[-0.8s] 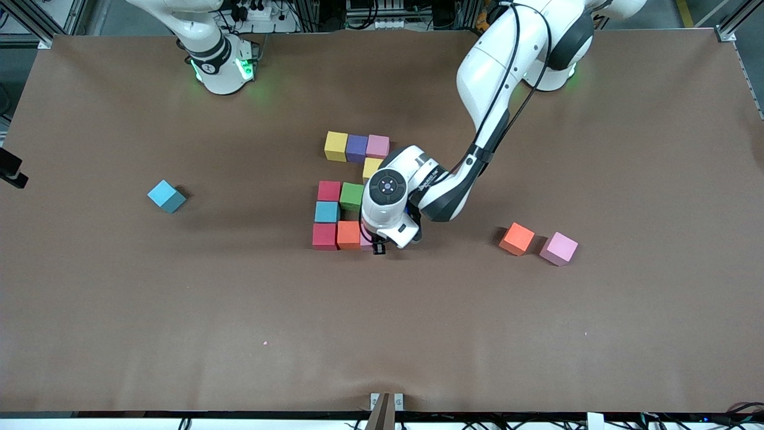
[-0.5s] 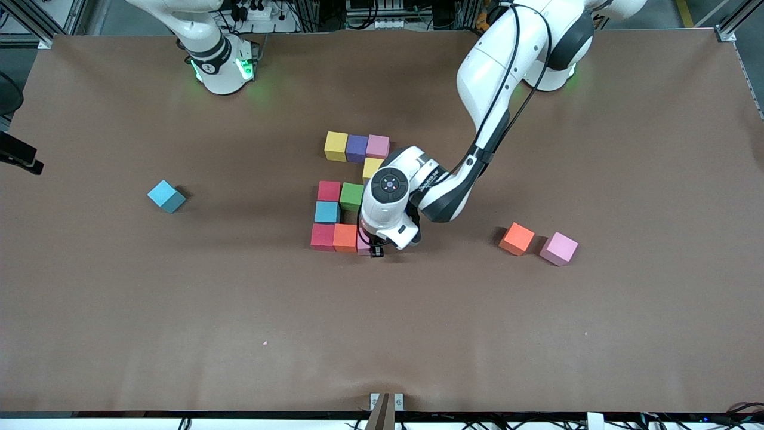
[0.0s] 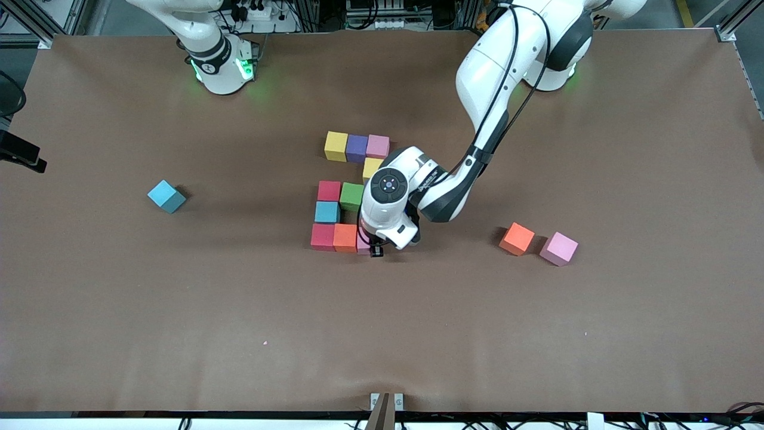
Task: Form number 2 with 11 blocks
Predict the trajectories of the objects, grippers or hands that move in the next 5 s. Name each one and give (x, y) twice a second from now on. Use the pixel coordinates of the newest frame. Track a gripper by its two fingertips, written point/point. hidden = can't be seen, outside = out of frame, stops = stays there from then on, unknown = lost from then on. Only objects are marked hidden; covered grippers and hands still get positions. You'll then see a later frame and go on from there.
robot's left gripper: (375, 248)/(374, 229) (375, 249)/(372, 224) (374, 252)/(371, 222) (408, 264)/(408, 230) (503, 302)/(504, 262) (612, 298)/(612, 254) (604, 250)/(610, 210) (603, 202)/(628, 171) (625, 207)/(668, 194) (619, 185)/(669, 182) (626, 161)/(679, 161)
robot's right gripper: outside/(43, 168) outside/(46, 165) outside/(49, 165) (0, 163)/(51, 165) (3, 167)/(54, 169) (12, 171)/(62, 172) stops

